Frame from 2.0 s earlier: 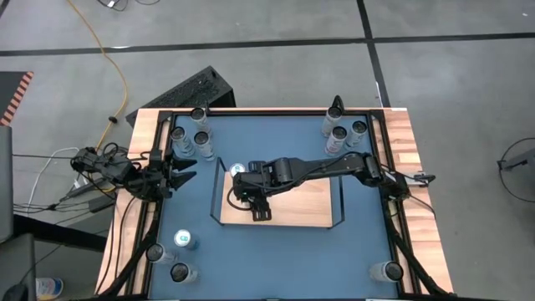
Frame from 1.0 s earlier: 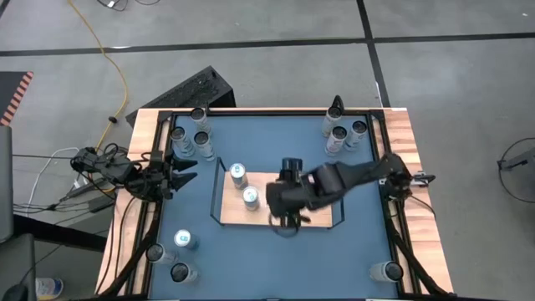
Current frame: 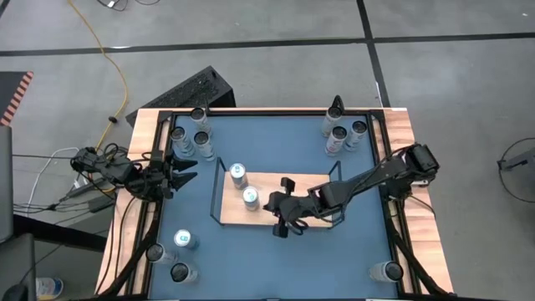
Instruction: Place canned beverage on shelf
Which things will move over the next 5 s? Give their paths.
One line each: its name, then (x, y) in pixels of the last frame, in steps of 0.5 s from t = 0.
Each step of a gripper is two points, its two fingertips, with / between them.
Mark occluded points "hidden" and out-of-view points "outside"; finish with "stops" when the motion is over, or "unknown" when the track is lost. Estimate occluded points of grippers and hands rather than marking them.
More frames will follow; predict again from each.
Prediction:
silver beverage can: (252, 199) (252, 199) (246, 197) (242, 194) stops
robot's left gripper: (197, 163)/(197, 173) (197, 163)/(197, 173) (197, 162)/(197, 172) (197, 162)/(197, 172) (197, 161)/(197, 171) (197, 161)/(197, 171) (197, 164)/(196, 174) (208, 179)/(207, 186) (225, 197)/(225, 197) (243, 207)/(243, 207) (245, 202)/(245, 202)
robot's right gripper: (263, 208)/(263, 208) (260, 208)/(260, 208) (253, 203)/(253, 203) (249, 201)/(249, 201) (247, 206)/(247, 206) (244, 204)/(244, 204) (242, 203)/(242, 203) (247, 210)/(247, 210) (279, 195)/(279, 195) stops

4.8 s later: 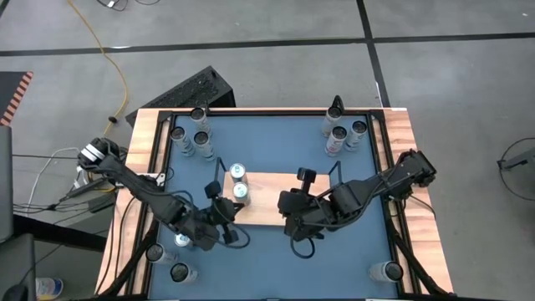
robot's left gripper: (245, 204)/(245, 204) (242, 200)/(242, 200) (240, 199)/(240, 199) (236, 203)/(236, 203) (233, 202)/(233, 202) (233, 202)/(233, 202) (232, 200)/(232, 200) (232, 199)/(232, 199) (232, 194)/(232, 194) stops
robot's right gripper: (281, 195)/(281, 195) (281, 198)/(281, 198) (269, 204)/(269, 204) (255, 195)/(255, 195) (250, 193)/(250, 193) (247, 191)/(247, 191) (246, 193)/(246, 193) (245, 192)/(245, 192) (247, 193)/(247, 193) (249, 185)/(249, 185) (247, 171)/(247, 171)

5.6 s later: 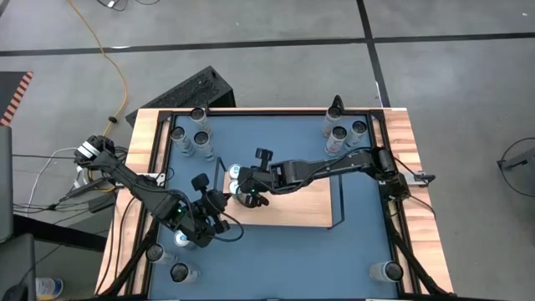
robot's left gripper: (232, 194)/(232, 194) (224, 214)/(224, 214) (203, 230)/(201, 245) (193, 221)/(194, 242) (188, 223)/(187, 243) (186, 227)/(185, 247) (185, 228)/(183, 248) (186, 231)/(184, 251) (187, 229)/(183, 248) (189, 231)/(184, 250) (190, 233)/(187, 247)
robot's right gripper: (247, 173)/(247, 173) (262, 179)/(262, 179) (291, 187)/(292, 180) (293, 194)/(294, 181) (292, 198)/(293, 184) (291, 198)/(293, 184) (291, 198)/(293, 184) stops

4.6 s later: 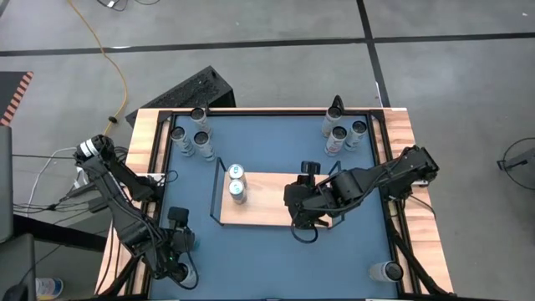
silver and blue beverage can: (186, 240) (186, 240) (196, 242) (209, 230) (219, 219) (224, 217) (226, 217) (228, 215) stops
robot's left gripper: (189, 232)/(185, 250) (190, 233)/(188, 247) (195, 232)/(193, 247) (206, 224)/(203, 240) (215, 211)/(212, 226) (221, 208)/(218, 223) (224, 208)/(221, 223) (226, 205)/(223, 220) stops
robot's right gripper: (290, 200)/(292, 186) (286, 202)/(288, 188) (270, 215)/(270, 200) (243, 227)/(242, 211) (236, 231)/(235, 212) (227, 230)/(227, 208) (226, 226)/(227, 204) (227, 223)/(228, 202) (224, 224)/(225, 203) (223, 221)/(225, 201) (223, 217)/(225, 205)

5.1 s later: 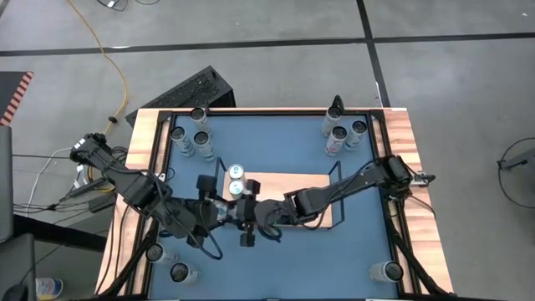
silver and blue beverage can: (227, 212) (229, 218) (229, 223) (230, 215) (235, 210) stops
robot's left gripper: (230, 202)/(226, 221) (223, 200)/(220, 224) (217, 205)/(214, 231) (213, 207)/(210, 232) (213, 204)/(211, 229) stops
robot's right gripper: (224, 216)/(226, 204) (229, 223)/(232, 211) (227, 227)/(231, 216) (233, 221)/(234, 210) (233, 214)/(234, 204) (236, 215)/(236, 205) (239, 212)/(239, 202) (236, 215)/(236, 205) stops

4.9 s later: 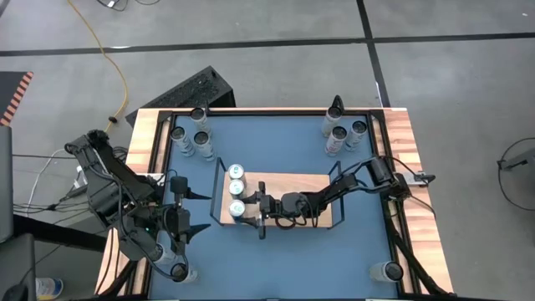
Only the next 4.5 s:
robot's left gripper: (212, 200)/(211, 225) (212, 200)/(212, 225) (212, 200)/(212, 225) (212, 200)/(211, 225) (212, 201)/(211, 226) (209, 198)/(209, 222) (198, 153)/(207, 173) (169, 122)/(185, 134) (166, 120)/(182, 129) (170, 124)/(185, 131)
robot's right gripper: (236, 217)/(237, 202) (237, 218)/(238, 204) (239, 218)/(240, 204) (244, 218)/(246, 204) (254, 216)/(256, 201) (261, 195)/(265, 183) (268, 179)/(272, 166) (276, 178)/(279, 165) stops

